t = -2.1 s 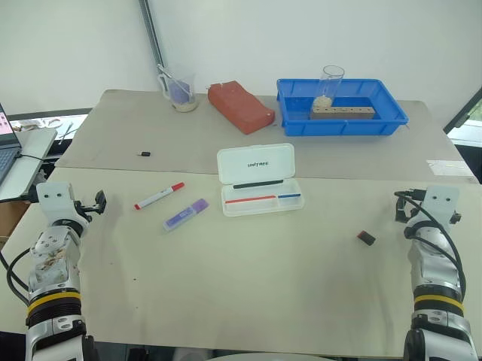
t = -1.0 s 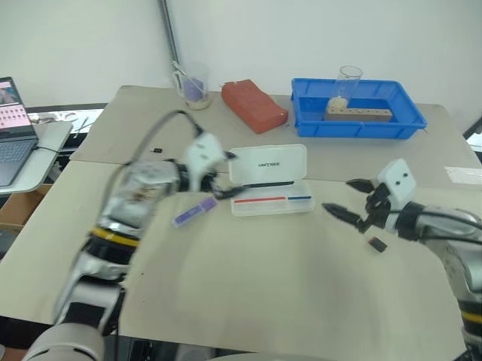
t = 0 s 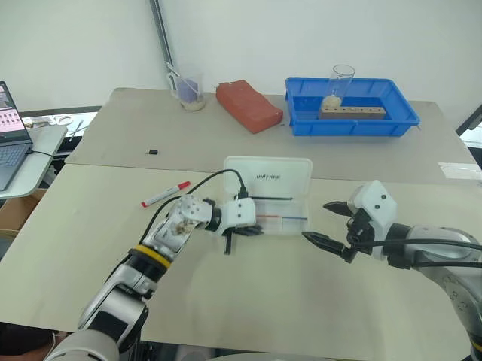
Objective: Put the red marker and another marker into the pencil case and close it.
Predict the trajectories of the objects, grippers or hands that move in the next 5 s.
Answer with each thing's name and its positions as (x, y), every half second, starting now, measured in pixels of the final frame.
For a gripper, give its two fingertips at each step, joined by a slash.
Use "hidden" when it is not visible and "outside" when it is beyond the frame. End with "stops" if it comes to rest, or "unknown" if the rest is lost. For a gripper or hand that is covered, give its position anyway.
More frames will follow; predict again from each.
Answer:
translucent white pencil case: (267, 196) (266, 205) (265, 207) (263, 207) (268, 207) (264, 207) stops
white marker with red cap: (166, 194) (169, 193) (168, 193) (165, 193) (180, 190) (224, 194) (267, 198) (265, 211) stops
purple highlighter marker: hidden (194, 212) (193, 212) (190, 213) (195, 210) (192, 212) (188, 214) (190, 213) (192, 212) (190, 209) (218, 214)
left gripper: (264, 232)/(262, 227) (262, 253)/(261, 233) (254, 250)/(252, 216) (219, 193)/(205, 165) (183, 204)/(167, 189) (219, 204)/(210, 192) (255, 203)/(254, 195) (231, 216)/(224, 202) (201, 218)/(187, 199) (190, 217)/(183, 207) (215, 222)/(210, 210)
right gripper: (301, 233)/(322, 206) (299, 237)/(317, 208) (293, 231)/(310, 201) (271, 210)/(287, 177) (243, 202)/(259, 168) (267, 219)/(283, 187) (291, 236)/(307, 206) (274, 230)/(289, 197) (256, 225)/(268, 189) (247, 223)/(258, 187) (270, 228)/(282, 194)

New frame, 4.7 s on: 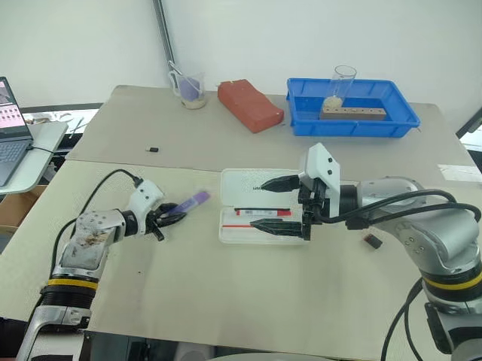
purple highlighter marker: (186, 206) (240, 219) (252, 229) (251, 234) stops
small black eraser: (373, 241) hidden hidden (374, 241) (374, 241) (356, 233) (342, 226) (342, 227) (340, 225) (325, 205) (302, 224)
left gripper: (187, 214)/(179, 205) (234, 228)/(230, 214) (244, 237)/(243, 221) (260, 241)/(260, 206) (274, 246)/(276, 199) (275, 249)/(278, 199) (272, 249)/(274, 199) (269, 250)/(270, 200) (269, 251)/(271, 201) (261, 256)/(263, 207) (253, 261)/(253, 214)
right gripper: (249, 223)/(261, 187) (283, 230)/(297, 198) (285, 235)/(300, 203) (335, 238)/(353, 212) (364, 247)/(380, 226) (366, 241)/(374, 231) (356, 229)/(362, 221) (337, 223)/(352, 208) (333, 224)/(346, 214) (325, 208)/(329, 202) (301, 227)/(306, 219)

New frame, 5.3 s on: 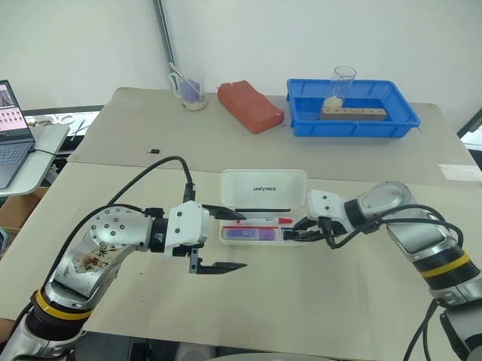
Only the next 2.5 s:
translucent white pencil case: (264, 208) (266, 208) (266, 208) (265, 215) (265, 223) (264, 230)
left gripper: (248, 265)/(247, 219) (238, 197)/(231, 165) (232, 154)/(229, 150) (238, 181)/(235, 174) (243, 202)/(241, 190) (237, 215)/(234, 191)
right gripper: (287, 238)/(291, 229) (285, 213)/(294, 180) (270, 177)/(292, 145) (279, 196)/(299, 166) (285, 213)/(302, 183) (294, 227)/(307, 197)

